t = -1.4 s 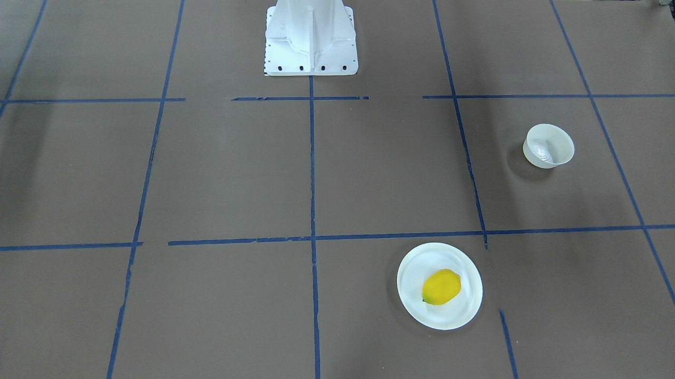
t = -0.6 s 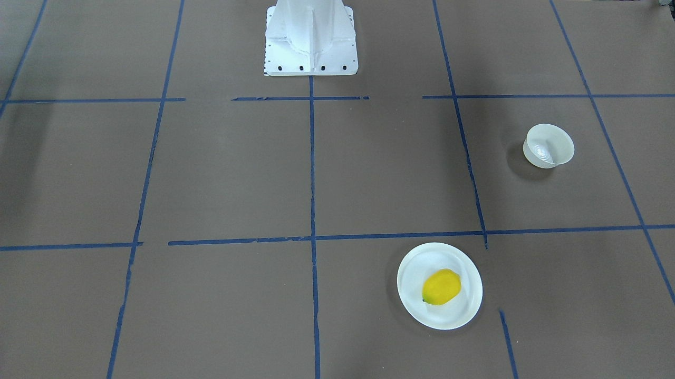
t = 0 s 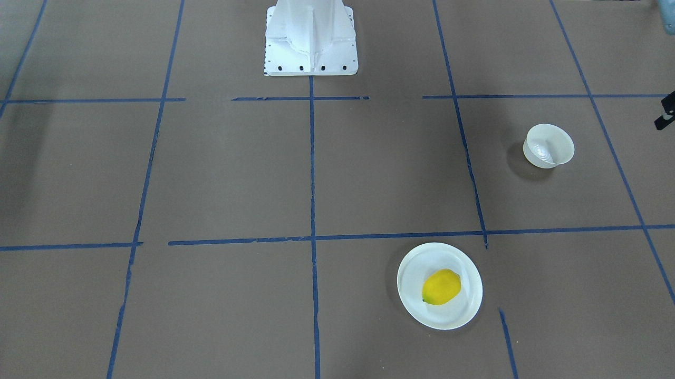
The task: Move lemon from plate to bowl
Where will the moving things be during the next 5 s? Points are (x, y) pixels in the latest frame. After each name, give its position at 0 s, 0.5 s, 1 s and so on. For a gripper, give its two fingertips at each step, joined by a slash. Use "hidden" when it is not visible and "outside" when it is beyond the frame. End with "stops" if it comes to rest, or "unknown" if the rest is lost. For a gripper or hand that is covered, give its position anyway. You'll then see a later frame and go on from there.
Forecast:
robot's left gripper: outside/(662, 127) (603, 160)/(560, 153) (518, 199)/(475, 188) (491, 255)/(448, 240) (483, 302)/(441, 285) (477, 305)/(436, 289) (468, 301)/(428, 285) (458, 294)/(419, 278) (458, 295)/(420, 279) (454, 294)/(419, 280) (452, 295)/(420, 283)

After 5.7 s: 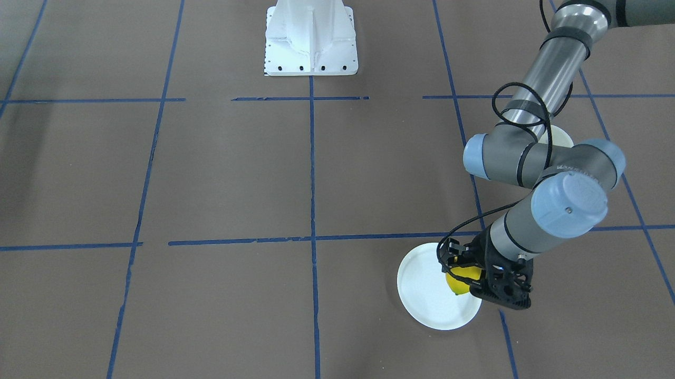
yellow lemon: (464, 277) (499, 233) (533, 193) (560, 163) (576, 143) (565, 143) (548, 146) stops
robot's left gripper: (473, 281)/(444, 271) (503, 242)/(474, 236) (545, 188)/(518, 184) (575, 154)/(550, 151) (586, 147)/(561, 145) (570, 145)/(547, 144) (567, 145)/(540, 143) (566, 143)/(534, 138) (602, 143)/(567, 133) outside/(634, 134) outside

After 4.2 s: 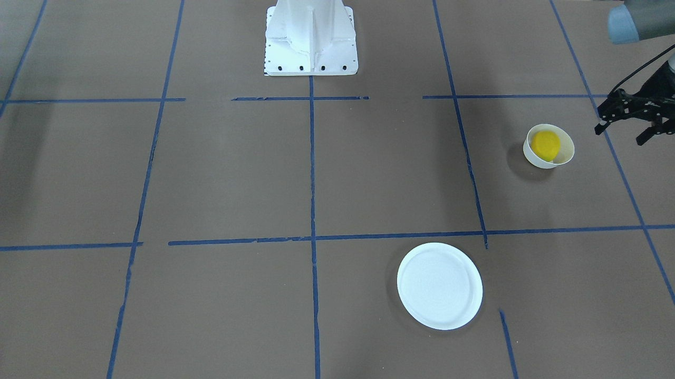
robot's left gripper: (635, 144)/(597, 134) outside/(667, 127) outside outside outside outside outside stops

